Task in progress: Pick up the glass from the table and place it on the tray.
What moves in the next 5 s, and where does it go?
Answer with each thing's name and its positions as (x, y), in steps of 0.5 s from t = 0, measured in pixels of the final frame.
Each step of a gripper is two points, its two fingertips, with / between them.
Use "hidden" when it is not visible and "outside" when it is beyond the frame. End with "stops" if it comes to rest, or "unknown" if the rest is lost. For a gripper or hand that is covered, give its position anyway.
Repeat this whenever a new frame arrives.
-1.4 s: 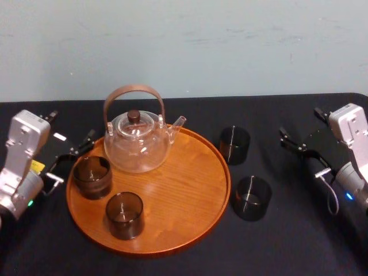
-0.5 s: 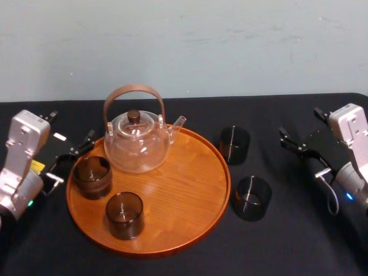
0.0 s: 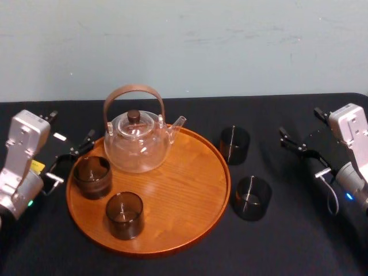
robot's right gripper: (283, 126)/(316, 110) (283, 126)/(316, 110) (284, 136)/(316, 119) (289, 161)/(319, 143) (287, 193)/(315, 172) (275, 209)/(300, 185) (265, 217)/(288, 191) (256, 216)/(278, 190) (248, 214)/(271, 190) (244, 209)/(267, 187) (240, 203)/(262, 182)

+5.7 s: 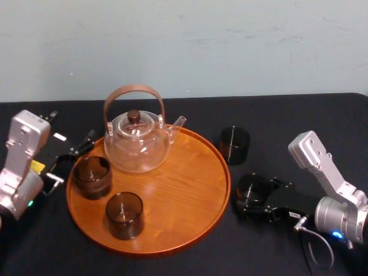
dark tinted glass: (253, 195) (253, 195) (249, 185) (244, 175) (227, 175) (208, 183) (196, 191) (191, 197) (188, 200) stops
robot's right gripper: (239, 201)/(260, 182) (240, 201)/(260, 182) (244, 192)/(264, 173) (236, 178)/(255, 157) (212, 183)/(229, 158) (194, 192)/(210, 167) (184, 201)/(199, 175) (178, 208)/(193, 182) (175, 211)/(189, 185) stops

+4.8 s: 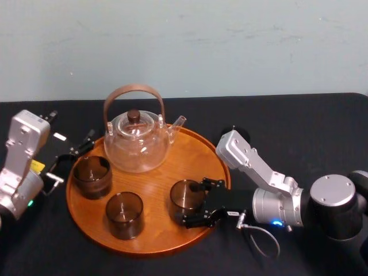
robot's right gripper: (175, 212)/(190, 187) (175, 213)/(191, 186) (175, 214)/(191, 185) (184, 209)/(200, 181) (204, 208)/(219, 179) (234, 192)/(252, 166) (252, 166)/(275, 147) (246, 155)/(269, 138) (237, 151)/(260, 135) (231, 148)/(254, 133) (225, 145)/(248, 130)

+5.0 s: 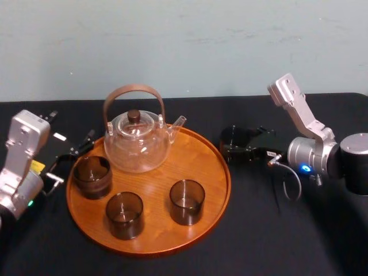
dark tinted glass: (234, 145) (234, 145) (234, 145) (234, 145) (233, 145) (226, 144) (217, 142) (208, 141) (204, 146) (201, 153) (200, 156)
robot's right gripper: (225, 145)/(248, 130) (222, 144)/(245, 129) (221, 144)/(244, 129) (222, 143)/(243, 130) (222, 143)/(243, 130) (226, 134)/(247, 118) (216, 132)/(235, 113) (197, 141)/(216, 120) (192, 147)/(210, 127) (190, 154)/(207, 135) (190, 157)/(207, 139)

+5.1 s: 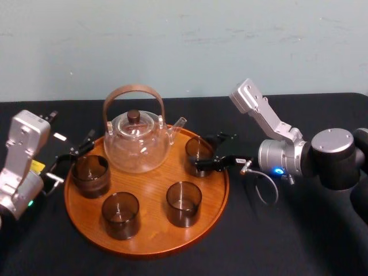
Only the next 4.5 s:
robot's right gripper: (190, 157)/(207, 139) (191, 157)/(208, 138) (190, 158)/(209, 137) (192, 159)/(211, 138) (209, 159)/(229, 138) (233, 157)/(253, 137) (255, 135)/(279, 117) (258, 127)/(286, 111) (254, 133)/(282, 118) (254, 134)/(282, 119)

